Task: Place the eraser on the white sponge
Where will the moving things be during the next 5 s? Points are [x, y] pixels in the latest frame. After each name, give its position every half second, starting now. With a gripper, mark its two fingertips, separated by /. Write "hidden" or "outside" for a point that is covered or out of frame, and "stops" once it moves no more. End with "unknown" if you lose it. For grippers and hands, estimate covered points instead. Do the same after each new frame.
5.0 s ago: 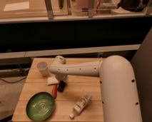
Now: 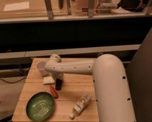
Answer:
black eraser: [59, 84] [58, 84] [57, 84] [56, 84] [56, 84] [56, 84] [55, 83] [54, 82] [52, 82] [50, 81] [48, 81]
robot's right gripper: [59, 81]/[58, 81] [57, 80]/[56, 80] [57, 80]/[55, 80] [56, 80]/[55, 80] [56, 80]/[55, 80] [56, 80]/[55, 80] [56, 79]/[55, 79] [54, 79]/[53, 79] [52, 78]/[51, 78] [50, 78]/[49, 78] [48, 78]/[47, 78]

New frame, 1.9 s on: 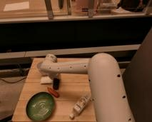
black eraser: [56, 84] [56, 84] [55, 83] [54, 82] [52, 82] [51, 81] stops
robot's right gripper: [56, 80]/[55, 80] [56, 80]/[55, 80] [56, 79]/[55, 79] [55, 79]/[54, 79] [52, 78]/[51, 78] [50, 78]/[49, 78] [48, 78]/[48, 78] [49, 78]/[48, 78] [50, 79]/[49, 79] [50, 79]/[49, 79] [52, 79]/[47, 80]

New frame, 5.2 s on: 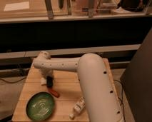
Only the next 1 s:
robot's right gripper: [53, 79]/[44, 80] [55, 78]/[41, 81] [55, 78]/[40, 81]

